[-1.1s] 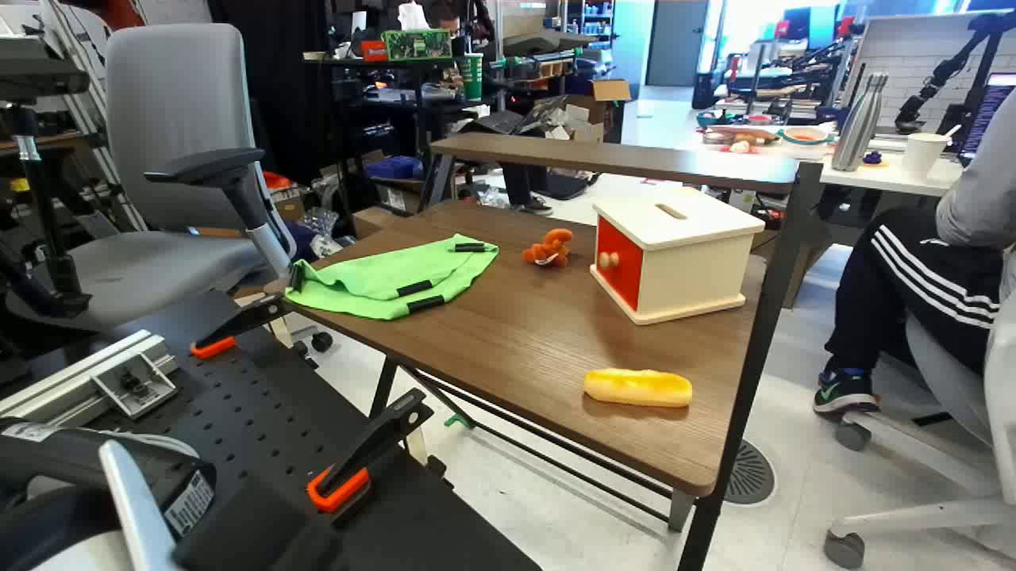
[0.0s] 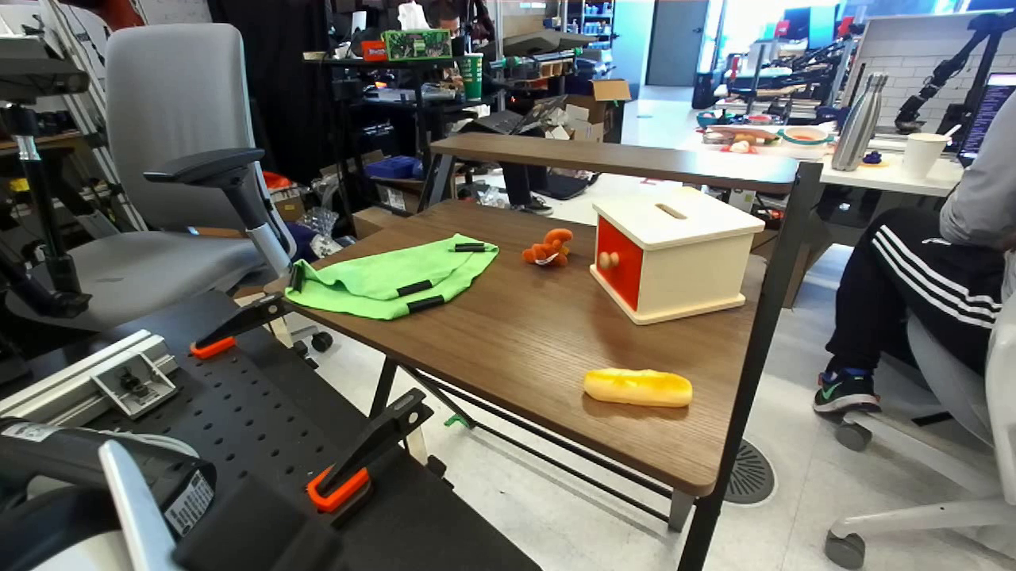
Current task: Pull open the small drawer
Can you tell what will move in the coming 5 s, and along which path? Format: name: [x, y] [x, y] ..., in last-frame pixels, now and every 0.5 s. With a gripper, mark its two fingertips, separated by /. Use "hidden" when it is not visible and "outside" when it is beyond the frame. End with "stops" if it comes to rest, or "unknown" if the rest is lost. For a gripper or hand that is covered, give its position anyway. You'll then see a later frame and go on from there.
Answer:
gripper: outside/[305, 3] [456, 62]/[416, 60] [526, 145]/[492, 128] [542, 224]/[518, 193] [577, 257]/[554, 221] [599, 272]/[574, 236] [603, 277]/[578, 242] [615, 279]/[593, 250] [607, 267]/[599, 257] [607, 266]/[600, 258] [591, 269]/[583, 260]

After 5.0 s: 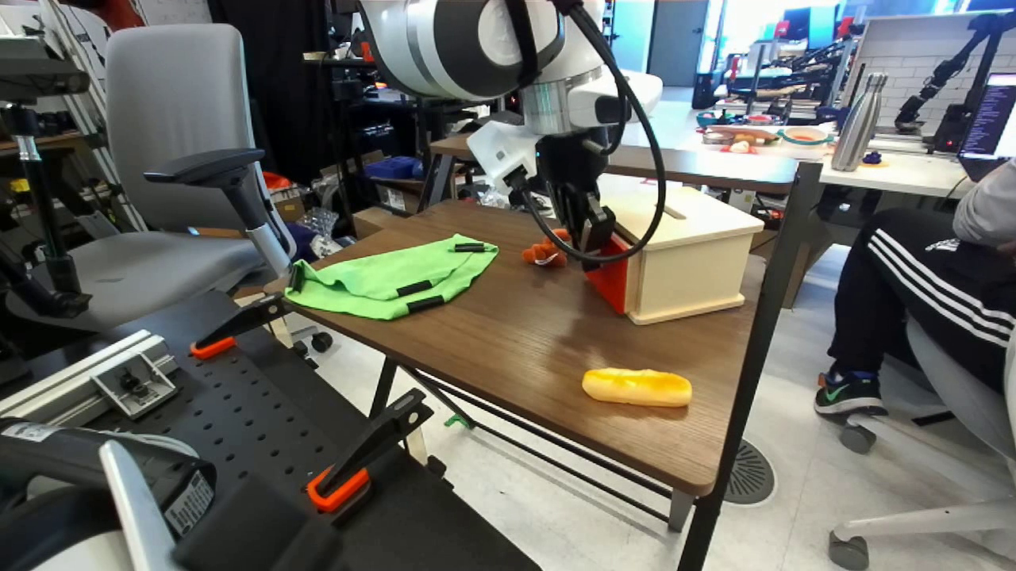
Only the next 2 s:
small wooden drawer with red front: [654, 260] [620, 265] [611, 266] stops
gripper: [591, 269]/[583, 260] [556, 276]/[548, 267] [535, 286]/[519, 269] [530, 289]/[500, 258] [524, 265]/[487, 238]

